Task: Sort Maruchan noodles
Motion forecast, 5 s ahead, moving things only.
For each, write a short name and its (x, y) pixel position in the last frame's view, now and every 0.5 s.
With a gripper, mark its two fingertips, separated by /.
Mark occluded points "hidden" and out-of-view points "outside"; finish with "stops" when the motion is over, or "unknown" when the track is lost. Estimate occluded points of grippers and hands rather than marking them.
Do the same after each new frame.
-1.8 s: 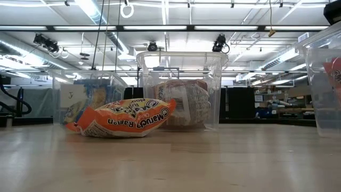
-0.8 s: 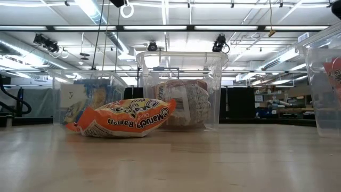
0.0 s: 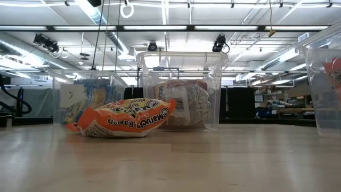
orange Maruchan chicken ramen packet: (123, 118) (123, 118) (135, 119) (144, 120) (143, 121) (142, 120) (141, 119) (141, 119) (152, 84) hidden hidden
robot's left gripper: (98, 5)/outside (59, 33)/(48, 28) (77, 114)/(72, 119) (123, 98)/(116, 96) (97, 66)/(85, 56) (87, 52)/(75, 41) (94, 55)/(85, 46) (100, 57)/(93, 47) (105, 48)/(99, 36) (121, 20)/(115, 3) outside
robot's right gripper: outside outside (204, 9)/(196, 22) (205, 61)/(197, 62) (149, 123)/(145, 107) (152, 141)/(144, 124) (157, 135)/(151, 121) (150, 129)/(148, 121) (149, 62)/(149, 62) outside outside

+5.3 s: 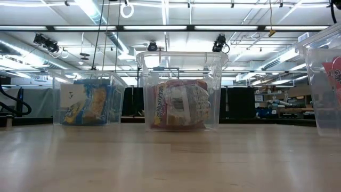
robot's left gripper: outside outside outside outside outside outside outside (117, 5)/(116, 2) outside (89, 19)/(87, 17) (88, 43)/(86, 41)
robot's right gripper: outside outside outside outside outside/(252, 5) outside outside outside/(215, 0) outside (272, 10)/(270, 13) (266, 45)/(264, 47)

